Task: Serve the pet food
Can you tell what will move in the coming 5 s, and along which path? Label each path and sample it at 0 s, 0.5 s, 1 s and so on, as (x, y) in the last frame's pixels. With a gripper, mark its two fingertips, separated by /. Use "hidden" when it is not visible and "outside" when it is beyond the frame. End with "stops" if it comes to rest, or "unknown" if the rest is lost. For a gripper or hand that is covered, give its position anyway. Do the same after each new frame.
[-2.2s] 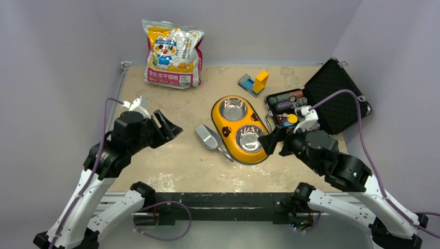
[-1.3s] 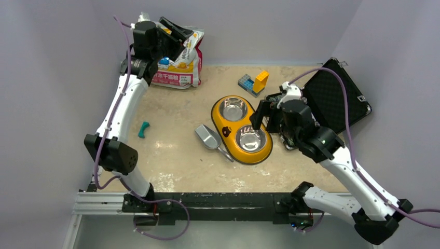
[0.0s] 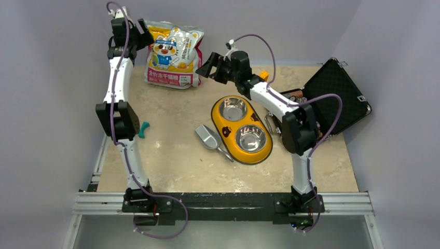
colorful pet food bag: (173, 56) (173, 56) (172, 60) (171, 74) (175, 83) (177, 92) (177, 93) (178, 100) (182, 115) (188, 135) (187, 134)
metal scoop: (212, 141) (212, 141) (212, 141) (212, 141) (212, 141) (212, 141) (212, 141) (212, 141) (215, 144) (223, 154) (224, 155)
robot's left gripper: (136, 44)/(152, 37) (145, 44)/(154, 38) (152, 44)/(152, 44) (153, 71)/(153, 71) (166, 85)/(166, 85) (172, 98)/(172, 98) (175, 111)/(176, 111) (159, 126)/(162, 126) (155, 133)/(158, 132) (169, 136)/(172, 134) (176, 140)/(178, 139)
robot's right gripper: (196, 72)/(209, 76) (198, 81)/(210, 84) (201, 89)/(214, 92) (202, 89)/(216, 93) (195, 67)/(209, 75) (173, 74)/(186, 81) (185, 89)/(185, 89) (187, 94)/(187, 94) (191, 119)/(191, 119) (194, 124)/(194, 124) (179, 122)/(187, 122)

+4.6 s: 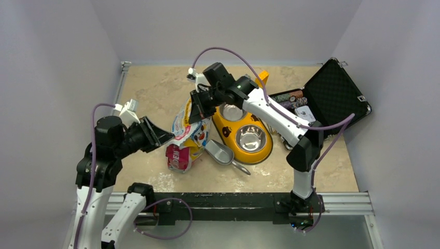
robot's left gripper: (171, 136)/(174, 135) (177, 139)/(179, 138) (178, 136)/(180, 134) (178, 135)/(180, 134) (175, 133)/(178, 131) (175, 101)/(182, 99) (184, 88)/(188, 87) (190, 86)/(194, 86) (193, 89)/(196, 89) stops
robot's right gripper: (189, 123)/(189, 123) (180, 119)/(190, 119) (187, 111)/(192, 112) (188, 114)/(189, 114) (185, 121)/(185, 121) (185, 122)/(185, 122) (187, 124)/(187, 124) (187, 124)/(187, 124) (187, 124)/(187, 124) (188, 124)/(188, 124) (197, 108)/(202, 109)

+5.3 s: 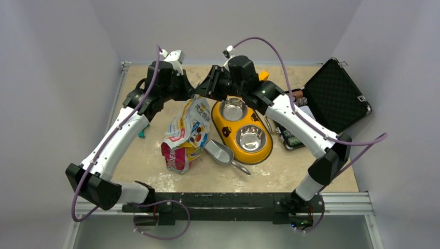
colorful pet food bag: (187, 134) (187, 134) (187, 134) (187, 135) (187, 135) (186, 135) (186, 135) (184, 138) (182, 140) (179, 144) (177, 144)
robot's left gripper: (195, 92)/(195, 92) (195, 93)/(195, 93) (193, 94)/(193, 94) (194, 95)/(194, 95) (193, 99)/(193, 99) (187, 103)/(192, 103) (189, 103)/(189, 103) (185, 103)/(185, 103) (180, 106)/(180, 106) (164, 110)/(168, 111) (162, 120)/(166, 120)
robot's right gripper: (195, 92)/(200, 94) (195, 92)/(201, 95) (194, 95)/(198, 96) (194, 102)/(198, 103) (196, 107)/(196, 107) (194, 107)/(194, 107) (192, 107)/(192, 107) (183, 113)/(186, 113) (184, 117)/(184, 117) (177, 118)/(177, 118) (176, 118)/(176, 118)

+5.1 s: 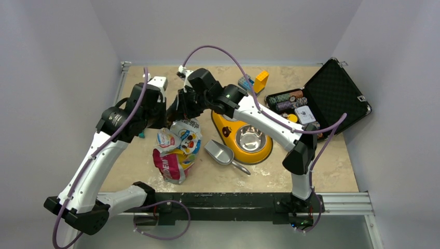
colorful pet food bag: (177, 144) (168, 143) (170, 144) (169, 143) (167, 142) (161, 137) (168, 141) stops
robot's left gripper: (163, 120)/(163, 120) (144, 119)/(144, 119) (152, 120)/(152, 120) (148, 130)/(155, 130) (146, 126)/(146, 126) (133, 120)/(133, 120) (144, 123)/(144, 123) (141, 125)/(149, 125) (142, 123)/(142, 123) (140, 125)/(140, 125) (148, 120)/(150, 121)
robot's right gripper: (176, 117)/(176, 117) (177, 108)/(177, 108) (181, 124)/(189, 121) (181, 126)/(181, 126) (180, 126)/(180, 126) (183, 113)/(183, 113) (189, 122)/(189, 122) (187, 123)/(187, 123) (190, 120)/(190, 120) (183, 125)/(183, 125) (193, 124)/(193, 124)

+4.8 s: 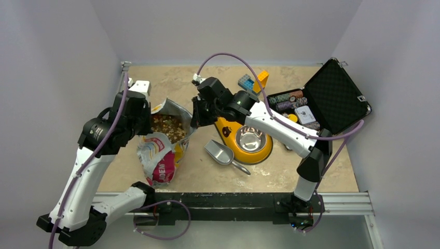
colorful pet food bag: (164, 142) (164, 142) (166, 142) (167, 142) (171, 143) (176, 143) (181, 144) (183, 146) (184, 149) (185, 151) (186, 151)
metal scoop: (224, 155) (224, 155) (224, 155) (224, 155) (229, 153) (233, 151) (240, 150) (257, 141) (235, 149) (224, 147) hidden
robot's left gripper: (148, 123)/(148, 123) (146, 120)/(151, 120) (153, 120)/(153, 120) (155, 122)/(155, 122) (157, 122)/(157, 122) (167, 123)/(167, 123) (185, 127)/(185, 127) (190, 128)/(190, 128) (196, 133)/(196, 133) stops
robot's right gripper: (192, 124)/(192, 124) (193, 124)/(193, 124) (205, 119)/(224, 112) (244, 164)/(259, 164) (238, 166)/(250, 167) (235, 171)/(237, 170) (249, 167)/(252, 166) (272, 159)/(276, 158) (253, 161)/(255, 159) (245, 156)/(248, 154) (214, 149)/(216, 146)

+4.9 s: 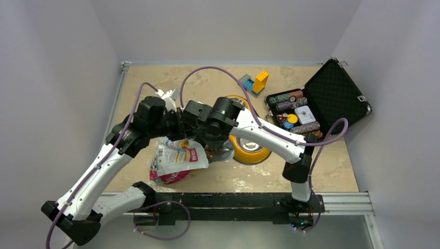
colorful pet food bag: (186, 151) (186, 151) (186, 151) (184, 151) (179, 154) (179, 154) (178, 154) (177, 154) (176, 153) (176, 153) (180, 154)
metal scoop: hidden (219, 151) hidden hidden (193, 153) (200, 153) (204, 154) (208, 154) (212, 155) (211, 152) (195, 147)
robot's left gripper: (198, 134)/(198, 134) (199, 137)/(199, 137) (201, 138)/(201, 138) (192, 136)/(192, 136) (176, 136)/(176, 136) (175, 135)/(175, 135) (182, 136)/(182, 136) (184, 136)/(184, 136) (179, 134)/(179, 134) (176, 132)/(176, 132) (183, 133)/(183, 133)
robot's right gripper: (215, 147)/(218, 145) (236, 164)/(239, 162) (209, 158)/(211, 156) (198, 149)/(200, 148) (208, 157)/(210, 156) (215, 155)/(217, 155) (212, 157)/(214, 157) (222, 153)/(224, 153) (231, 160)/(233, 161) (233, 157)/(234, 159) (213, 150)/(214, 151)

